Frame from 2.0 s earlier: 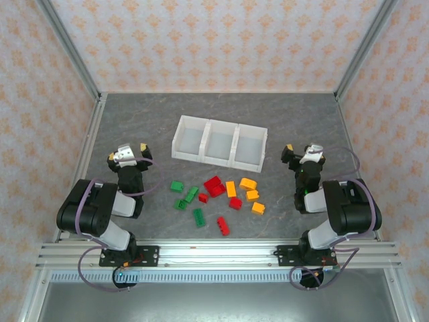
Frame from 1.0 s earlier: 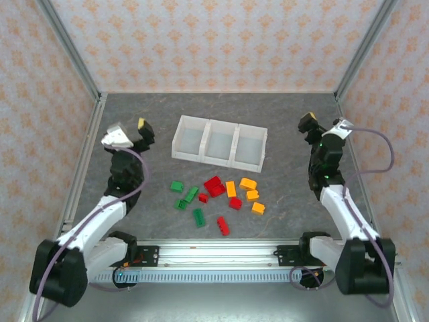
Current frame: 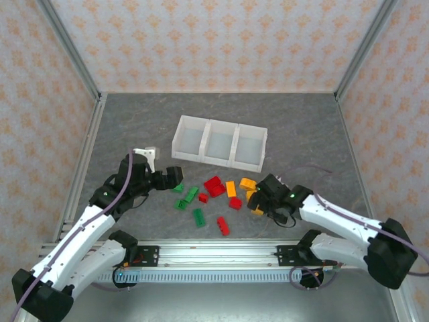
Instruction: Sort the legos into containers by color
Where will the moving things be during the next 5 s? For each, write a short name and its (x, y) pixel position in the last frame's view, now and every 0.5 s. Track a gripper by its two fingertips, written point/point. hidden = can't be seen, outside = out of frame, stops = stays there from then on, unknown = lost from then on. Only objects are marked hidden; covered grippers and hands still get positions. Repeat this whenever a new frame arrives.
small orange square brick: (258, 209) (258, 209) (259, 208) (259, 207) hidden hidden hidden (246, 141) stops
robot's right gripper: (254, 205)/(273, 214) (252, 205)/(268, 211) (254, 205)/(265, 208) (251, 190)/(261, 193) (246, 142)/(255, 143) (245, 135)/(253, 136) (243, 135)/(252, 136) (239, 134)/(255, 135) (240, 145)/(262, 148) (247, 187)/(270, 189) (249, 196)/(268, 196)

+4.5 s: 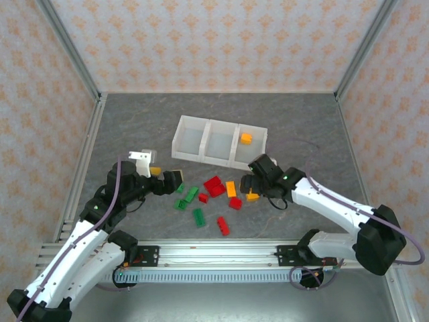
small orange square brick: (252, 195) hidden hidden (252, 195) (253, 194) hidden hidden hidden (244, 150) stops
robot's right gripper: (246, 185)/(269, 188) (249, 196)/(268, 196) (247, 196)/(264, 195) (246, 194)/(260, 192) (249, 193)/(257, 192) (245, 164)/(254, 163) (242, 143)/(250, 142) (241, 144)/(250, 144) (236, 141)/(252, 142) (239, 145)/(260, 147) (242, 179)/(265, 186)

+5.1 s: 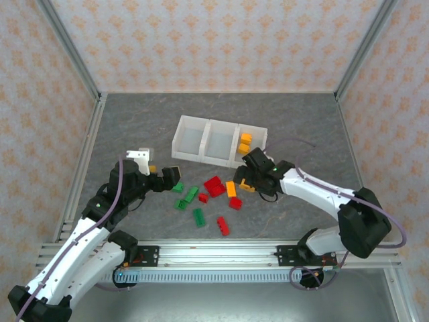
rounded orange brick: (248, 184) (248, 184) (248, 184) hidden hidden hidden hidden hidden (253, 155) stops
robot's left gripper: (156, 167)/(177, 168) (156, 167)/(177, 168) (156, 167)/(177, 168) (156, 167)/(177, 168) (156, 168)/(178, 169) (157, 168)/(178, 169) (157, 168)/(179, 170) (157, 168)/(178, 170) (153, 166)/(176, 165) (166, 140)/(190, 139) (166, 127)/(181, 127)
robot's right gripper: (240, 178)/(262, 186) (239, 178)/(259, 187) (242, 181)/(258, 187) (240, 176)/(253, 179) (233, 127)/(248, 125) (237, 135)/(248, 126) (246, 151)/(255, 140) (247, 155)/(257, 141) (242, 141)/(257, 128) (259, 133)/(287, 128) (256, 154)/(281, 150)

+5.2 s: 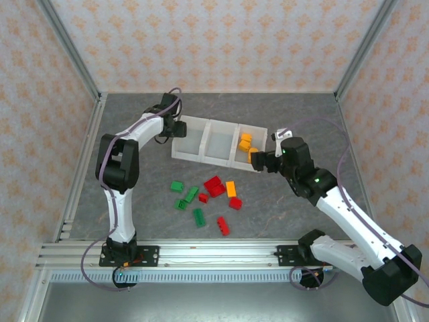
small orange square brick: (246, 138) (242, 140) (238, 142) (237, 142) (237, 142) (237, 142) (237, 142) (237, 142) hidden hidden hidden
white three-compartment container: (219, 144) (216, 148) (213, 151) stops
robot's left gripper: (168, 132)/(181, 132) (172, 136)/(176, 136) (168, 146)/(171, 146) (161, 145)/(177, 144) (141, 132)/(166, 128) (139, 158)/(163, 154) (152, 167)/(173, 165) (157, 167)/(178, 168) (161, 169)/(182, 170) (158, 168)/(180, 169) (157, 167)/(179, 169)
robot's right gripper: (256, 153)/(281, 149) (256, 153)/(281, 148) (249, 157)/(273, 154) (238, 184)/(259, 184) (232, 195)/(254, 197) (225, 202)/(244, 206) (225, 201)/(241, 206) (232, 203)/(241, 205) (222, 179)/(231, 179) (212, 146)/(221, 144) (206, 142)/(216, 139)

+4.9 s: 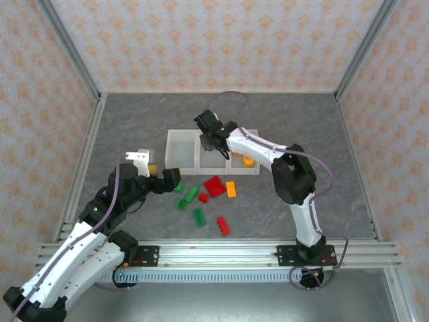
robot's left gripper: (156, 167)/(178, 169) (161, 169)/(182, 171) (167, 171)/(188, 174) (169, 172)/(189, 175) (170, 172)/(190, 176) (171, 173)/(191, 177) (172, 173)/(192, 179) (168, 171)/(188, 176) stops
robot's right gripper: (208, 142)/(217, 140) (201, 140)/(216, 135) (216, 142)/(235, 140) (231, 195)/(249, 192) (228, 198)/(245, 195) (227, 196)/(243, 193) (228, 193)/(236, 190) (230, 184)/(235, 183) (245, 144)/(250, 144) (249, 145)/(254, 144) (244, 144)/(256, 142)

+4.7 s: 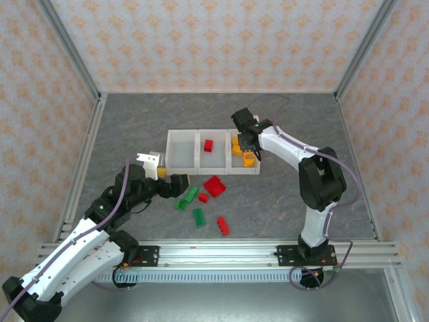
long red brick: (223, 226) (223, 226) (223, 226) (223, 226) (223, 226) hidden hidden hidden hidden (219, 151) hidden
robot's left gripper: (167, 170)/(187, 175) (168, 171)/(188, 175) (169, 183)/(189, 180) (172, 197)/(193, 191) (144, 178)/(168, 173) (124, 180)/(145, 173) (125, 181)/(146, 174) (126, 180)/(147, 174) (125, 181)/(146, 175) (125, 181)/(146, 175) (128, 180)/(150, 174)
robot's right gripper: (249, 145)/(255, 144) (243, 144)/(256, 142) (241, 130)/(263, 129) (229, 189)/(252, 184) (215, 230)/(234, 223) (214, 228)/(224, 224) (210, 213)/(214, 211) (217, 150)/(220, 149) (214, 144)/(217, 143) (209, 144)/(224, 139) (205, 138)/(224, 133)

